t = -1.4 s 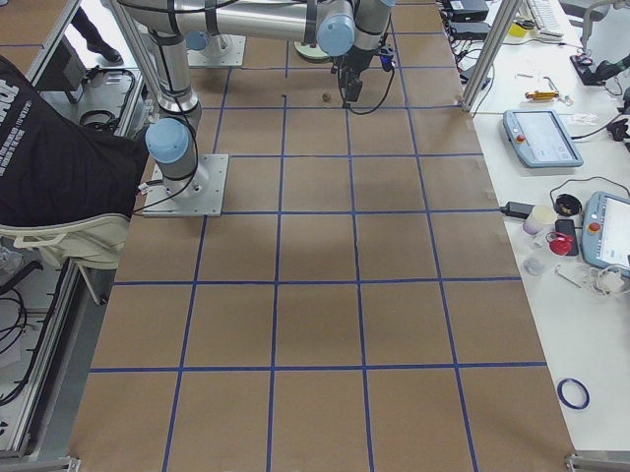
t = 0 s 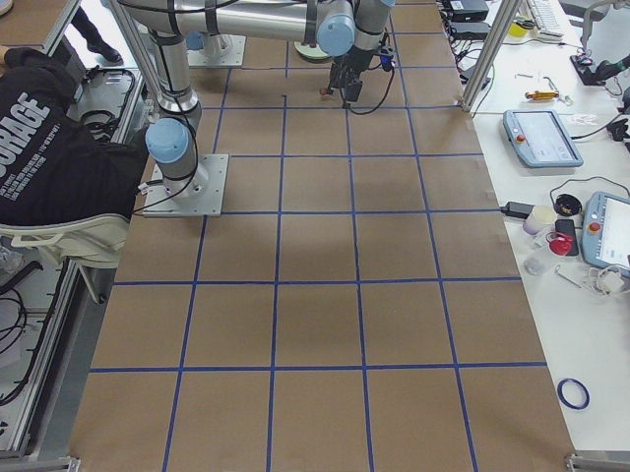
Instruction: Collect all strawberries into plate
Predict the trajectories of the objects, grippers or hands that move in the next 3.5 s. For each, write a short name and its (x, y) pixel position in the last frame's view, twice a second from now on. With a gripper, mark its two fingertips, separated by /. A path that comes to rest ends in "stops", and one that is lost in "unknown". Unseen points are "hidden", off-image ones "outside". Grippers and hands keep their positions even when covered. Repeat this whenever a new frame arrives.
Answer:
small red strawberry: (324, 91) hidden hidden hidden (307, 48) stops
robot's left gripper: (329, 91)/(329, 93) (331, 71)/(331, 73) (330, 45)/(329, 47) (326, 38)/(325, 40) (334, 32)/(330, 42) (351, 6)/(349, 20) outside/(344, 1) outside

